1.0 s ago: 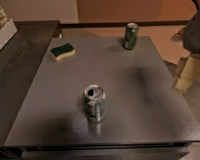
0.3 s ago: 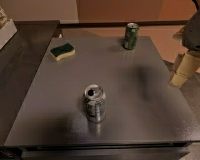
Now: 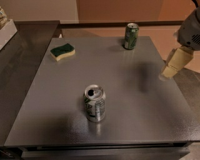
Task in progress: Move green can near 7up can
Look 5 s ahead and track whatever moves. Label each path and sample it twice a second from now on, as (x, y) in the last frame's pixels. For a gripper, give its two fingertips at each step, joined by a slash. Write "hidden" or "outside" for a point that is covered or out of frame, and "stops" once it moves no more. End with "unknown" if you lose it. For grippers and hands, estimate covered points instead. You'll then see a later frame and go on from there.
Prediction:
robot gripper with beige fingers: (162, 78)/(162, 69) (156, 66)/(157, 59) (147, 55)/(149, 49) (139, 49)/(141, 43) (131, 45)/(134, 38) (127, 43)/(130, 36) (123, 41)/(127, 35) (125, 39)/(128, 34) (127, 37)/(130, 32) stops

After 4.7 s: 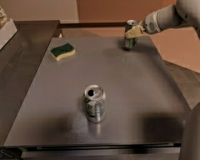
green soda can: (131, 34) (132, 36) (132, 41) (132, 50) (130, 58) (129, 62) (129, 62) (130, 69) (131, 78) (130, 87) (128, 94)
robot gripper with beige fingers: (126, 36)/(129, 31) (126, 38)/(130, 32) (127, 44)/(131, 37) (127, 52)/(131, 44) (125, 62)/(129, 52) (124, 66)/(129, 55) (124, 67)/(128, 56) (126, 75)/(129, 61) (128, 84)/(129, 69) (128, 94)/(128, 78) (127, 102)/(126, 84)

